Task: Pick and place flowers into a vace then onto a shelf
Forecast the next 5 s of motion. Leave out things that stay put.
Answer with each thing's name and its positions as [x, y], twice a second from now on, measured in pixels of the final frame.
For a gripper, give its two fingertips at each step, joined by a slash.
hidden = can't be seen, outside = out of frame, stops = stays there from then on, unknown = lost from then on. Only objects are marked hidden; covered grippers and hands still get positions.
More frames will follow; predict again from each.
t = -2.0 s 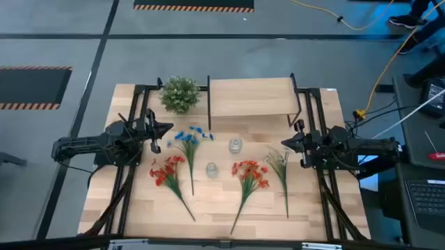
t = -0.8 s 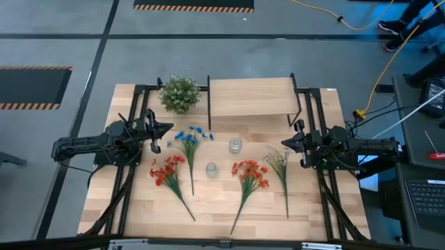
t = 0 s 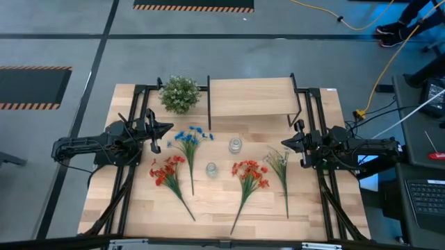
robot's left gripper: [174, 125]/[174, 125] [174, 125]/[174, 125] [174, 125]/[174, 125] [174, 125]/[174, 125] [176, 130]/[176, 130] [179, 131]/[179, 131] [183, 127]/[183, 127] [190, 126]/[190, 126] [191, 130]/[191, 131] stops
robot's right gripper: [282, 143]/[282, 143] [282, 143]/[282, 143] [282, 143]/[282, 143] [282, 143]/[282, 143] [282, 143]/[282, 142] [279, 136]/[279, 136] [272, 129]/[272, 129] [266, 134]/[266, 134] [262, 158]/[262, 158] [256, 182]/[256, 182] [252, 196]/[252, 196]

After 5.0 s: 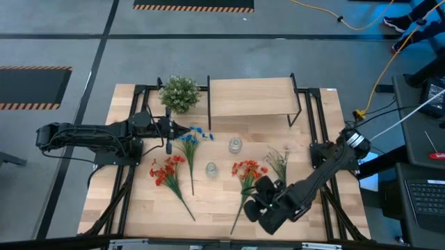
orange flower bunch: [248, 181] [248, 181] [248, 181] [248, 181] [248, 181] [248, 181] [248, 181] [248, 181] [246, 179] [251, 171] [256, 158]
robot's right gripper: [252, 196]/[252, 196] [250, 195]/[251, 195] [246, 196]/[254, 193] [245, 198]/[257, 196] [239, 199]/[251, 199] [239, 196]/[250, 197] [240, 192]/[249, 193] [245, 194]/[249, 194] [249, 193]/[250, 193] [258, 187]/[258, 187] [264, 178]/[264, 178]

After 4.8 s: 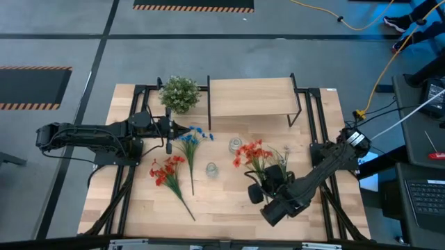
orange flower bunch: [255, 162] [257, 153] [256, 140] [253, 138] [252, 134] [253, 127] [245, 126] [237, 126] [233, 125] [232, 128] [232, 129]
robot's right gripper: [262, 179]/[262, 179] [268, 169]/[268, 169] [263, 149]/[263, 149] [254, 144]/[255, 144] [249, 138]/[249, 137] [247, 128]/[247, 128] [236, 129]/[236, 129] [235, 129]/[235, 129] [232, 130]/[232, 130] [232, 135]/[232, 134] [232, 137]/[233, 137]

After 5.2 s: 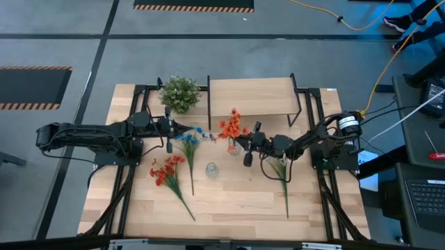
orange flower bunch: [232, 129] [229, 128] [225, 119] stops
robot's right gripper: [232, 137]/[233, 136] [232, 138]/[233, 135] [231, 140]/[234, 133] [234, 140]/[236, 133] [246, 145]/[248, 138] [256, 159]/[256, 158] [267, 175]/[268, 175] [281, 185]/[282, 185] [282, 185]/[288, 182] stops

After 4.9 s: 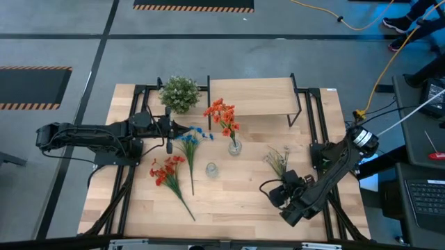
white flower bunch: [280, 170] [280, 170] [280, 170] [280, 170] [280, 170] [280, 169] [278, 164] [275, 152] [272, 144] [260, 148] [254, 146]
robot's right gripper: [282, 186]/[291, 182] [281, 186]/[290, 183] [279, 183]/[288, 181] [279, 182]/[288, 180] [280, 182]/[287, 181] [284, 183]/[285, 183] [280, 177]/[281, 177] [279, 161]/[280, 160] [276, 155]/[276, 155] [266, 155]/[267, 155] [262, 152]/[262, 152]

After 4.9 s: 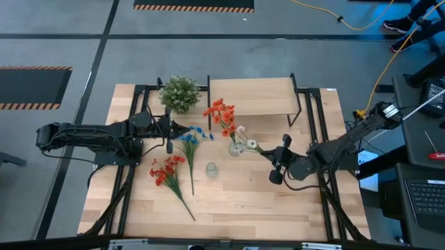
white flower bunch: [252, 147] [261, 143] [264, 142] [259, 141] [250, 140] [246, 140] [235, 140] [228, 142] stops
robot's right gripper: [261, 153]/[261, 153] [264, 148]/[264, 147] [264, 143]/[264, 143] [252, 140]/[252, 140] [248, 141]/[248, 141] [247, 141]/[247, 140] [233, 141]/[233, 141] stops

